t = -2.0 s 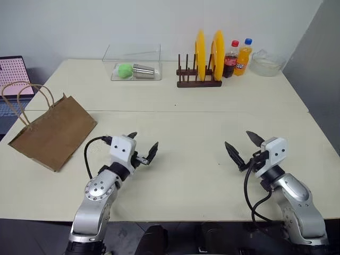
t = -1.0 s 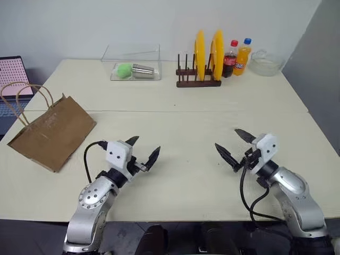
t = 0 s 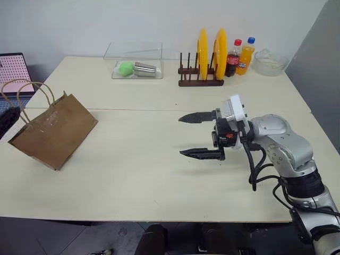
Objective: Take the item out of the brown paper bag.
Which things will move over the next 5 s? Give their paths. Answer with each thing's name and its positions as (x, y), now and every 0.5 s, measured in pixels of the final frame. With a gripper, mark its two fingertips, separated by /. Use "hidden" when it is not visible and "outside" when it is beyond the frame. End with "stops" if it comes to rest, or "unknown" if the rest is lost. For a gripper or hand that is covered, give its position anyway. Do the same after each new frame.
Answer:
brown paper bag: (53, 131) (50, 131) (48, 132) (51, 127) (104, 114) (143, 106) (176, 101) (171, 108) (169, 109) (166, 108) (164, 111)
left gripper: (19, 108)/(20, 110) (36, 104)/(38, 106) (23, 88)/(25, 91) (32, 80)/(33, 83) (97, 63)/(98, 66) (153, 59)/(154, 62) (181, 48)/(182, 52) (188, 63)/(189, 66) (178, 64)/(179, 66) (173, 63)/(175, 68) (165, 67)/(169, 81)
right gripper: (178, 120)/(179, 152) (169, 116)/(172, 149) (171, 117)/(172, 149) (172, 120)/(173, 152) (191, 124)/(185, 152) (209, 130)/(197, 153) (221, 134)/(205, 154) (222, 137)/(205, 156) (219, 137)/(202, 156) (217, 133)/(200, 153) (219, 123)/(201, 143)

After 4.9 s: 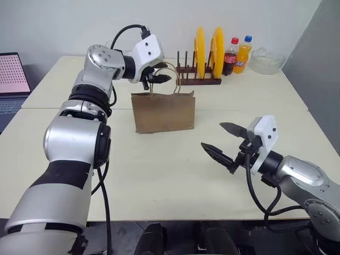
brown paper bag: (164, 111) (164, 111) (164, 111) (164, 111) (164, 111) (164, 111) (160, 118) (166, 140) (167, 145) stops
left gripper: (168, 65)/(172, 78) (151, 71)/(159, 91) (134, 79)/(146, 99) (113, 97)/(133, 115) (121, 112)/(143, 131) (137, 123)/(157, 142) (139, 143)/(156, 165) (139, 152)/(152, 178) (151, 168)/(152, 197) (167, 174)/(162, 200) (176, 177)/(174, 187)
right gripper: (219, 124)/(201, 143) (218, 121)/(200, 141) (217, 113)/(200, 134) (216, 98)/(199, 119) (199, 74)/(190, 90) (175, 82)/(176, 94) (180, 106)/(178, 108) (176, 121)/(176, 123) (193, 140)/(191, 158) (204, 159)/(201, 185) (207, 167)/(203, 192)

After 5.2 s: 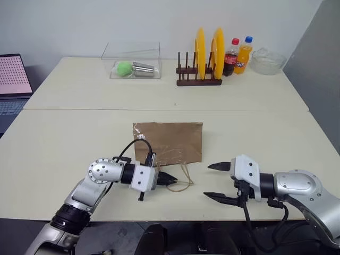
brown paper bag: (168, 145) (169, 140) (169, 136) (172, 133) (178, 127) (179, 124) (177, 124) (176, 129) (176, 130) (176, 129) (173, 126)
left gripper: (177, 179)/(177, 181) (178, 153)/(179, 155) (177, 135)/(178, 137) (179, 117)/(180, 119) (181, 90)/(183, 92) (177, 71)/(178, 72) (175, 59)/(176, 61) (182, 77)/(183, 80) (183, 80)/(184, 82) (181, 79)/(182, 81) (176, 76)/(177, 78)
right gripper: (207, 167)/(203, 193) (195, 167)/(195, 191) (182, 169)/(185, 186) (185, 178)/(185, 180) (189, 175)/(190, 178) (194, 174)/(195, 176) (198, 170)/(199, 177) (199, 151)/(198, 167) (183, 126)/(182, 145) (173, 123)/(176, 142) (171, 123)/(173, 143)

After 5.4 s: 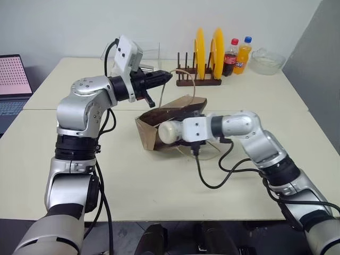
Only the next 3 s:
brown paper bag: (172, 123) (172, 122) (168, 121) (168, 121) (167, 121) (164, 116) (163, 115)
white labelled jar: (175, 131) (218, 56) (243, 128) (246, 127) stops
left gripper: (172, 74)/(173, 76) (169, 75)/(171, 77) (171, 76)/(172, 78) (171, 76)/(172, 78) (164, 76)/(165, 78) (136, 74)/(149, 89) (113, 72)/(133, 90)
right gripper: (169, 123)/(171, 143) (217, 48)/(206, 75) (240, 119)/(239, 137) (242, 115)/(242, 138) (241, 115)/(229, 142) (227, 111)/(212, 135) (222, 111)/(206, 133)

